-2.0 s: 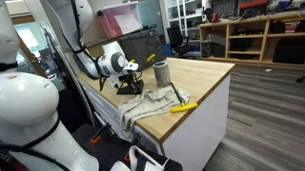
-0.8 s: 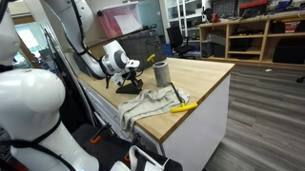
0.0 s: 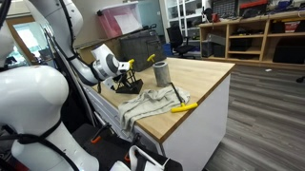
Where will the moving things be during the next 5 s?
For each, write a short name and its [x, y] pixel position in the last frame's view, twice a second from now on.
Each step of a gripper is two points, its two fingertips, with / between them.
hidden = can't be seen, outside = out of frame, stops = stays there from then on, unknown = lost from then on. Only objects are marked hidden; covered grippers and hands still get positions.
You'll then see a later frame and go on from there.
gripper: [132, 91]/[132, 90] [127, 94]/[127, 94] [132, 93]/[132, 93] [139, 89]/[139, 89] [141, 85]/[141, 85] [141, 84]/[141, 84] [141, 88]/[141, 88] [144, 85]/[144, 84] [140, 77]/[140, 77] [139, 62]/[139, 62] [146, 52]/[146, 52]

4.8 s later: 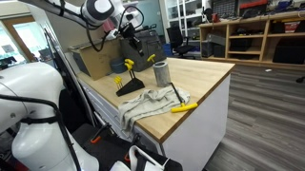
gripper: [143, 55]/[143, 55] [151, 48]/[149, 49] [154, 52]/[148, 53] [155, 54]/[148, 55] [156, 55]/[149, 56] [157, 59]/[151, 59] [157, 61]/[156, 61] [156, 60]/[153, 60] [156, 59]/[148, 59] [156, 62]/[150, 62] [154, 62]/[152, 62]

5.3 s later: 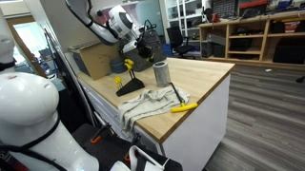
small yellow T-handle hex key: [155, 66] [151, 56] [142, 49] [133, 47] [134, 56] [134, 60] [127, 59] [121, 59] [117, 60] [120, 62] [122, 62]
grey metal cylinder cup: [162, 74] [162, 74] [160, 74] [153, 76] [144, 86] stops
gripper: [153, 61]/[152, 61] [148, 53]/[147, 53] [135, 47]/[135, 46] [124, 46]/[123, 45] [127, 51]/[127, 50] [128, 59]/[128, 58] [121, 57]/[121, 56] [110, 54]/[110, 53] [111, 56]/[111, 55] [116, 58]/[116, 57] [118, 57]/[119, 56]

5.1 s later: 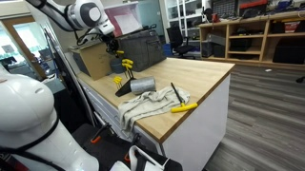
small yellow T-handle hex key: [122, 62] [123, 65] [124, 66] [124, 66] [125, 67] [125, 67] [125, 68] [125, 69] [125, 70] stops
gripper: [118, 57]/[119, 56] [118, 60]/[119, 59] [120, 61]/[120, 60] [120, 62]/[121, 61] [121, 63]/[122, 62] [120, 63]/[121, 62] [121, 64]/[122, 63] [121, 64]/[122, 63] [121, 66]/[121, 65] [120, 66]/[122, 65] [119, 72]/[125, 67]

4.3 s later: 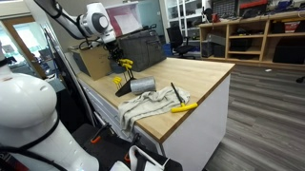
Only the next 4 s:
gripper: [121, 66]/[122, 65] [120, 70]/[123, 67] [118, 71]/[126, 65] [115, 62]/[122, 54] [113, 56]/[118, 49] [117, 57]/[117, 52] [123, 54]/[117, 53] [130, 50]/[120, 52] [136, 49]/[125, 51]

